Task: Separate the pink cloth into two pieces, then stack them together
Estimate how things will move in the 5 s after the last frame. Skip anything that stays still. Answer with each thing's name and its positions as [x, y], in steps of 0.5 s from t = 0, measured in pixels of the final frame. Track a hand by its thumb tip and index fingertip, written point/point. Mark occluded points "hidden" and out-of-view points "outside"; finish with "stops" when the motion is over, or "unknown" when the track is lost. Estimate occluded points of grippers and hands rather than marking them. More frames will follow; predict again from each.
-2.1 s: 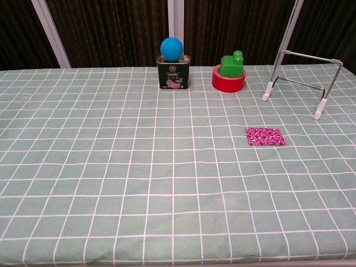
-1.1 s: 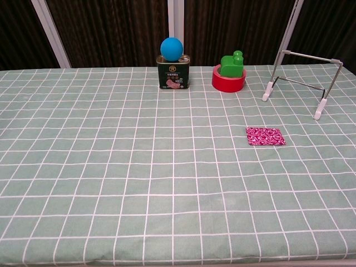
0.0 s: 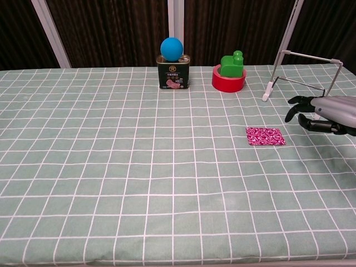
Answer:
pink patterned cloth piece: [265, 136] [265, 136] [250, 137] [235, 138] [225, 138] [224, 139] [228, 143] stops
pink patterned cloth piece: [265, 136] [265, 136] [265, 136] [262, 136] [259, 137] [258, 137] [263, 148] stops
silver and black robot hand: [300, 116]/[286, 121] [290, 127]/[279, 132] [269, 131]/[258, 135] [255, 131]/[244, 135] [251, 127]/[242, 131] [264, 133]/[254, 137] [278, 149]/[266, 152] [280, 136]/[268, 140] [271, 144]/[260, 148] [275, 150]/[262, 153] [260, 143]/[251, 147]

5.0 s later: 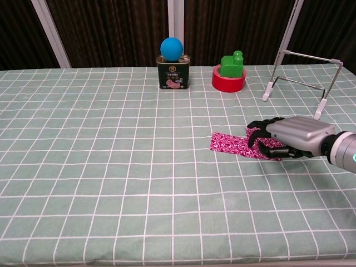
pink patterned cloth piece: [229, 144] [211, 142] stops
pink patterned cloth piece: [262, 149] [262, 149] [262, 149] [261, 150] [261, 150] [264, 159] stops
silver and black robot hand: [259, 142]/[250, 146] [241, 139]/[233, 143] [268, 132]/[259, 136] [269, 139]/[259, 143] [265, 136]/[256, 141] [268, 144]/[257, 148] [268, 137]/[266, 128] [276, 149]/[265, 121] [275, 151]/[264, 126] [272, 149]/[262, 128] [269, 147]/[260, 129]

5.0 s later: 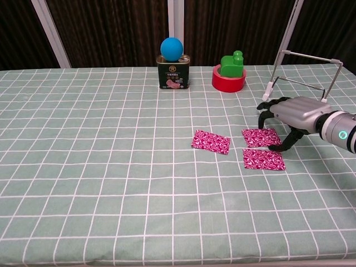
pink patterned cloth piece: [264, 160] [263, 161] [263, 161] [263, 161] [263, 161] [263, 161] [263, 161] [263, 161] [261, 154] [233, 137] [209, 136]
pink patterned cloth piece: [261, 138] [262, 132] [230, 135] [210, 139] [210, 142] stops
silver and black robot hand: [269, 147]/[260, 129] [267, 143]/[264, 123] [234, 146]/[234, 126] [213, 147]/[217, 129] [224, 149]/[227, 131] [264, 166]/[264, 145] [260, 173]/[259, 151] [258, 173]/[259, 151] [259, 166]/[257, 144] [231, 147]/[231, 128] [205, 145]/[211, 129]

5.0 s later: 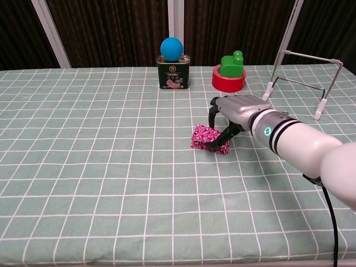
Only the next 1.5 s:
silver and black robot hand: [205, 145]/[211, 129] [205, 147]/[210, 129] [207, 147]/[211, 129] [234, 129]/[233, 104]

